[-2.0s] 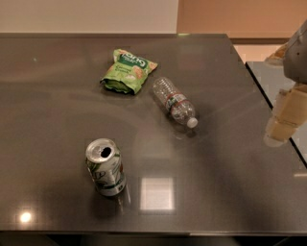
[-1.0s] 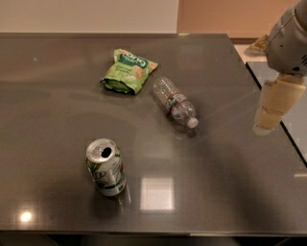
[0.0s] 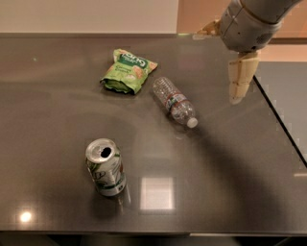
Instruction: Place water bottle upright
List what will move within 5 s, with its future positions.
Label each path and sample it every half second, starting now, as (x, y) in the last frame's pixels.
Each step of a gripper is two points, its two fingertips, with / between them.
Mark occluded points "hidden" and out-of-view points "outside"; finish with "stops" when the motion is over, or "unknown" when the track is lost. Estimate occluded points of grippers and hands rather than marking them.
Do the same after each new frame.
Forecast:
clear plastic water bottle: (175, 101) (175, 101) (175, 101) (175, 101) (175, 101) (175, 101) (175, 101) (175, 102) (176, 102) (177, 100) (178, 94)
robot gripper: (194, 37)/(234, 102) (175, 42)/(229, 96) (162, 53)/(225, 94) (153, 66)/(220, 91) (149, 77)/(216, 93) (148, 87)/(213, 97) (146, 96)/(210, 101) (153, 102)/(204, 104) (160, 109)/(198, 108) (165, 111)/(193, 109) (166, 105)/(191, 104)

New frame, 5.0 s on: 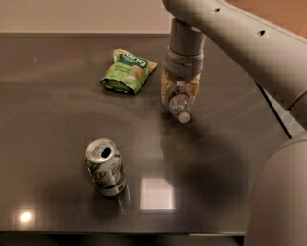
clear plastic water bottle: (178, 94) (180, 80) (183, 73) (180, 70) (179, 70) (179, 72) (179, 74) (177, 69) (179, 69) (180, 73) (182, 77)
robot gripper: (166, 105)/(191, 104) (164, 87)/(191, 94) (164, 73)/(189, 90) (163, 62)/(181, 86) (164, 59)/(176, 84) (166, 60)/(173, 83) (168, 61)/(170, 82) (172, 57)/(170, 78) (176, 58)/(172, 79) (180, 62)/(174, 81) (182, 65)/(176, 84)

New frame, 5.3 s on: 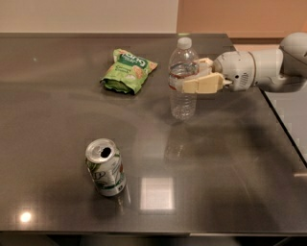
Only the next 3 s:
clear plastic water bottle: (183, 79) (186, 84) (187, 86) (188, 86) (188, 86) (188, 87) (197, 88)
robot gripper: (183, 68)/(177, 86) (185, 72)/(180, 90) (186, 74)/(180, 92) (186, 75)/(181, 93) (186, 73)/(180, 94) (186, 68)/(194, 108) (189, 66)/(200, 112)

